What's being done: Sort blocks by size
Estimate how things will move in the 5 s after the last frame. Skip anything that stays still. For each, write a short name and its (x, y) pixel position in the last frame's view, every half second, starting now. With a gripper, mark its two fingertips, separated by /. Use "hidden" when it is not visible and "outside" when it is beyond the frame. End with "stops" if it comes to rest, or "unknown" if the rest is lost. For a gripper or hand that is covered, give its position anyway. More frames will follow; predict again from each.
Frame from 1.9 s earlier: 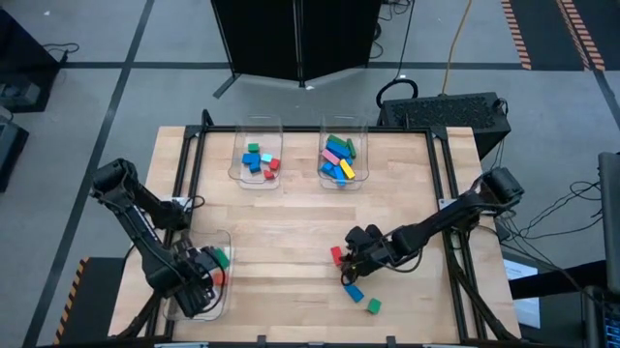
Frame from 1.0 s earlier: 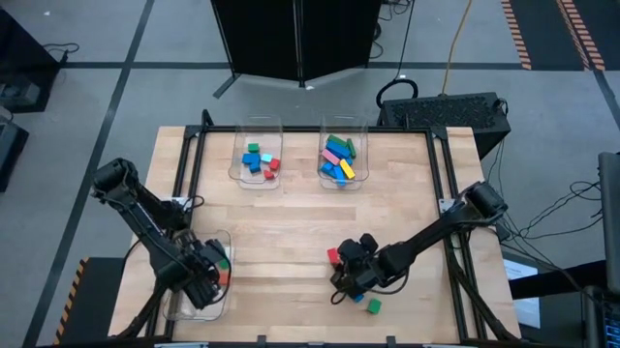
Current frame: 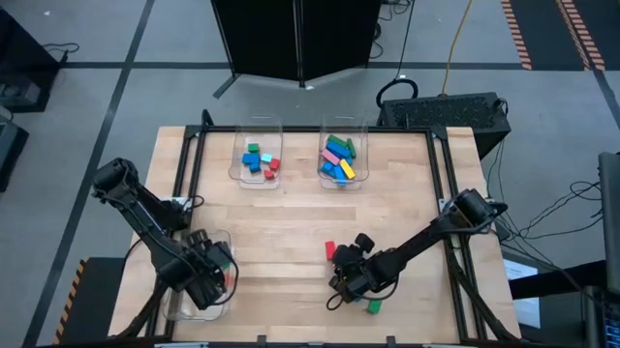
red rectangular block: (330, 251) (331, 249) (331, 247) (331, 245) (330, 242) (328, 242) (323, 254) (314, 270) (306, 285) (302, 283) (299, 281)
robot's left gripper: (216, 253)/(222, 270) (218, 253)/(224, 270) (232, 239)/(240, 257) (243, 222)/(253, 238) (257, 214)/(267, 231) (265, 211)/(275, 228) (280, 227)/(285, 243) (299, 254)/(297, 271) (298, 273)/(294, 291) (303, 276)/(299, 294) (307, 273)/(305, 284)
robot's right gripper: (334, 260)/(339, 252) (357, 246)/(363, 239) (343, 256)/(349, 249) (331, 255)/(341, 242) (330, 249)/(337, 240) (330, 245)/(335, 238) (325, 257)/(329, 250) (314, 280)/(314, 272) (312, 289)/(310, 281) (309, 288)/(306, 280) (307, 286)/(305, 278)

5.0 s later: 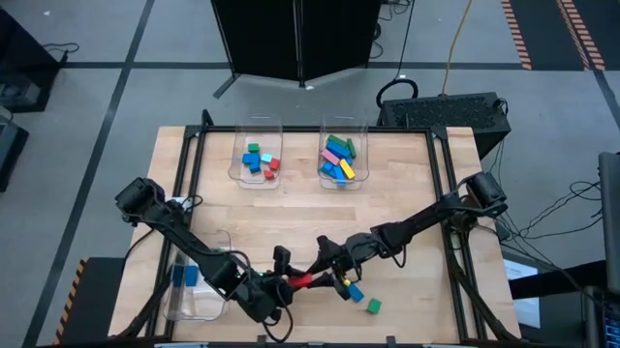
red rectangular block: (299, 281) (300, 279) hidden hidden hidden (215, 281) (214, 281) (212, 279) (210, 277) hidden hidden
robot's left gripper: (307, 273)/(305, 284) (305, 275)/(304, 280) (292, 262)/(292, 267) (246, 257)/(246, 262) (214, 266)/(214, 271) (206, 278)/(207, 283) (202, 277)/(203, 281) (202, 267)/(206, 279) (200, 274)/(204, 289) (225, 258)/(231, 273) (243, 245)/(249, 260)
robot's right gripper: (307, 286)/(305, 278) (306, 281)/(304, 273) (309, 271)/(309, 258) (322, 278)/(323, 266) (339, 277)/(340, 265) (344, 284)/(345, 271) (348, 289)/(348, 275) (357, 299)/(357, 280) (355, 302)/(361, 281) (356, 302)/(363, 283) (357, 296)/(362, 281)

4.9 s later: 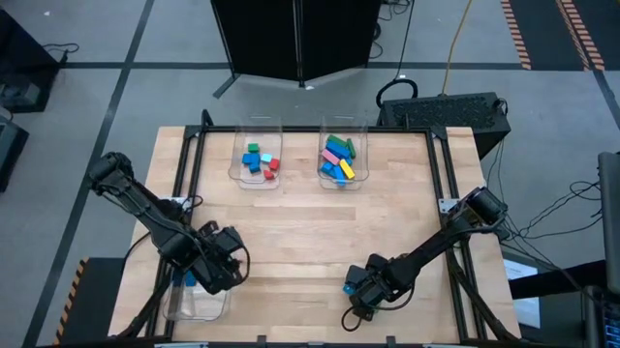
blue rectangular block: (353, 291) (348, 284) (334, 281) (316, 285) (309, 282) (305, 282) (304, 282) (302, 281) (278, 267) (241, 252) hidden
robot's left gripper: (234, 248)/(241, 262) (265, 248)/(268, 265) (286, 256)/(285, 272) (300, 269)/(294, 282) (306, 272)/(300, 285) (311, 274)/(304, 286) (310, 278)/(306, 283) (309, 281)/(307, 285) (297, 263)/(296, 269) (249, 248)/(249, 255) (213, 266)/(214, 273)
robot's right gripper: (356, 298)/(362, 280) (355, 288)/(357, 280) (341, 283)/(343, 274) (321, 290)/(321, 281) (316, 284)/(315, 274) (310, 283)/(309, 274) (307, 285)/(306, 276) (307, 287)/(305, 277) (307, 278)/(306, 263) (319, 267)/(321, 253) (358, 263)/(361, 248)

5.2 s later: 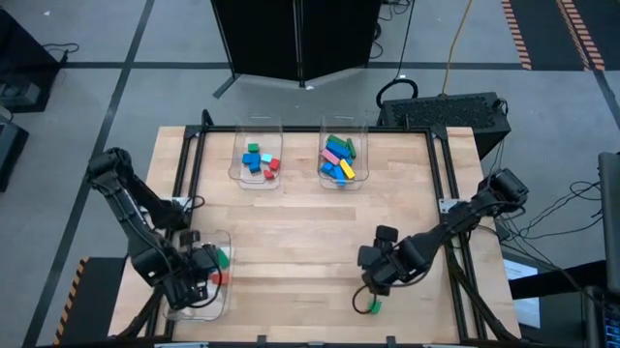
red rectangular block: (207, 276) hidden (200, 299) (200, 299) (200, 299) (200, 299) hidden (200, 299) stops
small green cube: (374, 305) (374, 305) (374, 305) hidden hidden hidden hidden hidden hidden (329, 282) (307, 280)
robot's left gripper: (210, 265)/(211, 272) (209, 258)/(211, 267) (208, 255)/(211, 267) (206, 248)/(210, 259) (212, 243)/(217, 255) (239, 241)/(243, 255) (256, 249)/(258, 264) (271, 254)/(272, 270) (283, 251)/(283, 265) (302, 265)/(299, 276) (304, 275)/(298, 284)
robot's right gripper: (369, 266)/(371, 252) (373, 272)/(375, 257) (368, 283)/(369, 268) (379, 300)/(375, 284) (382, 303)/(374, 289) (376, 312)/(367, 297) (375, 313)/(368, 297) (373, 310)/(368, 299) (362, 296)/(359, 288) (334, 285)/(332, 277) (310, 284)/(307, 275)

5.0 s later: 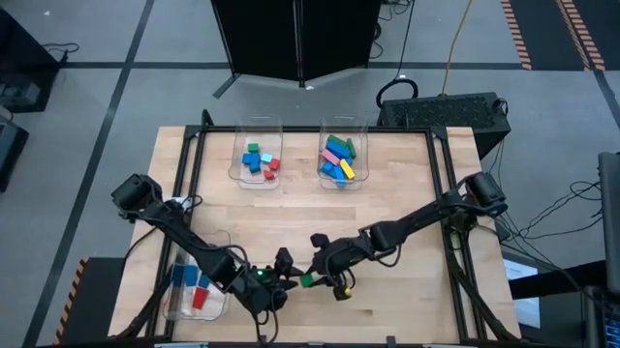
small green cube: (307, 280) (302, 277) (299, 270) (291, 246) (276, 201) hidden hidden hidden hidden hidden (264, 169)
robot's left gripper: (304, 275)/(298, 284) (310, 273)/(304, 282) (308, 275)/(305, 280) (300, 244)/(299, 249) (278, 198)/(278, 204) (269, 155)/(272, 161) (259, 147)/(262, 151) (261, 156)/(264, 160) (262, 153)/(268, 163) (267, 147)/(273, 158) (269, 166)/(271, 179)
robot's right gripper: (310, 284)/(307, 275) (304, 281)/(301, 273) (302, 278)/(300, 269) (304, 252)/(303, 241) (338, 229)/(340, 218) (352, 234)/(354, 224) (352, 240)/(353, 229) (352, 241)/(353, 230) (352, 241)/(353, 230) (352, 233)/(353, 222) (359, 214)/(360, 207)

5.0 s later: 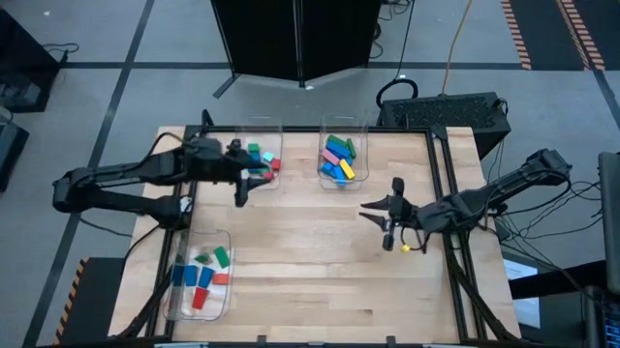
robot's left gripper: (269, 166)/(271, 179) (258, 183)/(259, 198) (254, 194)/(254, 206) (246, 193)/(246, 203) (239, 195)/(239, 196) (236, 199)/(236, 199) (241, 203)/(241, 203) (241, 204)/(241, 205) (245, 210)/(245, 210) (244, 206)/(244, 207) (242, 205)/(242, 206)
robot's right gripper: (359, 214)/(360, 207) (378, 198)/(378, 198) (389, 188)/(389, 188) (378, 189)/(378, 189) (381, 186)/(381, 186) (390, 189)/(390, 189) (387, 196)/(387, 196) stops

